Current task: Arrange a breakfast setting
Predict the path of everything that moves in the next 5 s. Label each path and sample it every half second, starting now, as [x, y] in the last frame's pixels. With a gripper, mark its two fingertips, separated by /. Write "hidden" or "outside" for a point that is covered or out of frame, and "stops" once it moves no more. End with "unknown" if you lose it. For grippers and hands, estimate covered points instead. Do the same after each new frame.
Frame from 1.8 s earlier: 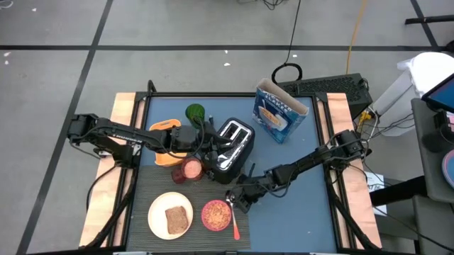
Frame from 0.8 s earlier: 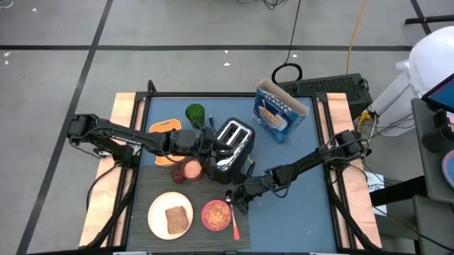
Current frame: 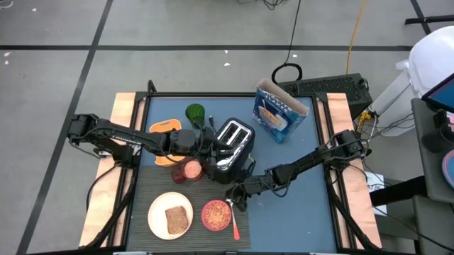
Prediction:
metal spoon with orange handle: [233, 215] [233, 215] [240, 216] [247, 214] [247, 214] [247, 214] [246, 214] [245, 213] [245, 211] stops
robot's right gripper: [225, 196]/[227, 192] [225, 195]/[227, 191] [231, 198]/[232, 193] [240, 194]/[241, 190] [244, 206]/[245, 200] [244, 211]/[247, 202] [242, 214]/[244, 206] [240, 214]/[243, 205] [239, 208]/[243, 200] [240, 204]/[242, 198] [239, 198]/[240, 196]

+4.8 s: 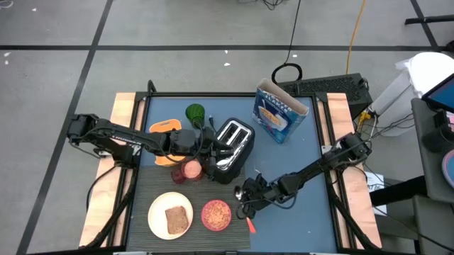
metal spoon with orange handle: [245, 209] [246, 206] [247, 205] [248, 208] [248, 208] [247, 208] [247, 208] [246, 207] [249, 201] [252, 195] [255, 193]
robot's left gripper: [233, 149]/[234, 154] [233, 149]/[234, 154] [233, 149]/[234, 154] [233, 149]/[234, 154] [233, 149]/[234, 154] [233, 149]/[234, 154] [233, 149]/[234, 154] [233, 149]/[234, 154] [233, 149]/[234, 154] [234, 157]/[233, 164] [231, 178]/[228, 186]
robot's right gripper: [239, 201]/[241, 197] [238, 196]/[238, 196] [241, 198]/[241, 198] [245, 199]/[245, 199] [244, 204]/[247, 198] [238, 207]/[242, 200] [238, 205]/[241, 199] [239, 202]/[240, 202] [243, 202]/[243, 202] [245, 195]/[245, 195] [251, 193]/[251, 193]

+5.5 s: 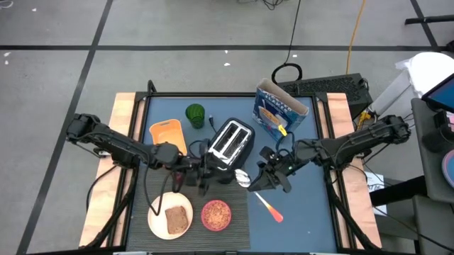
metal spoon with orange handle: [258, 195] [254, 191] [248, 196] [247, 193] [246, 195] [246, 196] [244, 201] [241, 209] [244, 214] [246, 218] [246, 220]
robot's left gripper: [231, 170]/[231, 178] [232, 167]/[232, 173] [232, 167]/[232, 173] [230, 172]/[230, 177] [230, 174]/[230, 176] [230, 175]/[230, 175] [230, 177]/[230, 177] [231, 186]/[231, 186] [235, 193]/[235, 193] [245, 199]/[245, 199] [240, 196]/[240, 196]
robot's right gripper: [250, 189]/[250, 189] [247, 184]/[247, 184] [241, 190]/[241, 189] [239, 187]/[239, 187] [239, 187]/[239, 187] [240, 188]/[239, 186] [245, 194]/[239, 188] [269, 206]/[259, 202] [267, 184]/[261, 174] [265, 184]/[262, 175] [262, 186]/[260, 181]

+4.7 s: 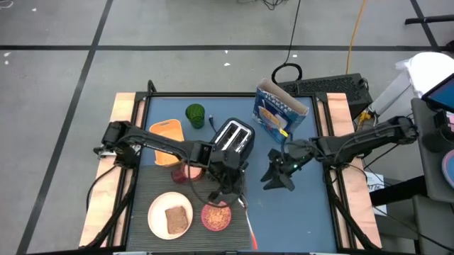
metal spoon with orange handle: [248, 220] [245, 220] [242, 220] [239, 220] [238, 220] [236, 223] [238, 223] [241, 223] stops
robot's left gripper: [243, 197]/[243, 197] [239, 197]/[239, 197] [239, 197]/[239, 197] [236, 198]/[236, 198] [237, 197]/[236, 198] [235, 201]/[234, 202] [235, 200]/[235, 201] [237, 199]/[236, 200] [244, 198]/[242, 201] [239, 184]/[237, 189] [188, 144]/[187, 150]
robot's right gripper: [263, 188]/[261, 181] [261, 186]/[261, 181] [256, 191]/[256, 186] [252, 195]/[252, 190] [252, 195]/[252, 190] [252, 195]/[252, 190] [252, 195]/[252, 190] [252, 195]/[252, 190] [252, 195]/[252, 190] [257, 192]/[255, 186] [269, 176]/[265, 169]

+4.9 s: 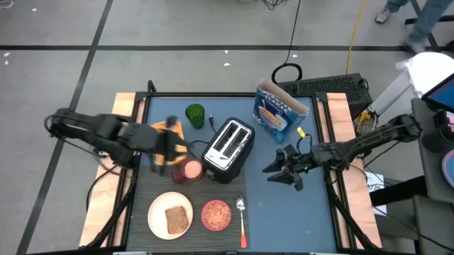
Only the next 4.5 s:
robot's left gripper: [199, 149]/[198, 154] [173, 146]/[174, 151] [172, 145]/[172, 150] [171, 139]/[172, 144] [173, 133]/[174, 137] stops
robot's right gripper: [266, 179]/[263, 172] [275, 170]/[271, 163] [279, 168]/[275, 160] [282, 169]/[278, 161] [286, 160]/[282, 152] [296, 157]/[293, 148] [293, 160]/[291, 151] [285, 156]/[284, 147] stops

